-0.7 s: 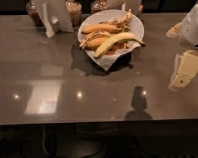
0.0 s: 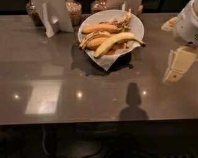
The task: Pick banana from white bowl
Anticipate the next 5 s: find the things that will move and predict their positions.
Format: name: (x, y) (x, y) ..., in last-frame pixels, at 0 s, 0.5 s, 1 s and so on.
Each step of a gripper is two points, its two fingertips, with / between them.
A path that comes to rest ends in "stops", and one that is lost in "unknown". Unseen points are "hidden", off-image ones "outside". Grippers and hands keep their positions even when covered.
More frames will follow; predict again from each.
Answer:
robot gripper: (166, 83)/(162, 28) (153, 71)/(151, 17) (140, 59)/(139, 6) (129, 48)/(129, 11) (118, 42)/(123, 16) (119, 43)/(118, 17) (117, 46)/(115, 20) (116, 48)/(113, 24) (116, 48)/(113, 27) (116, 47)/(113, 29) (116, 47)/(113, 33)

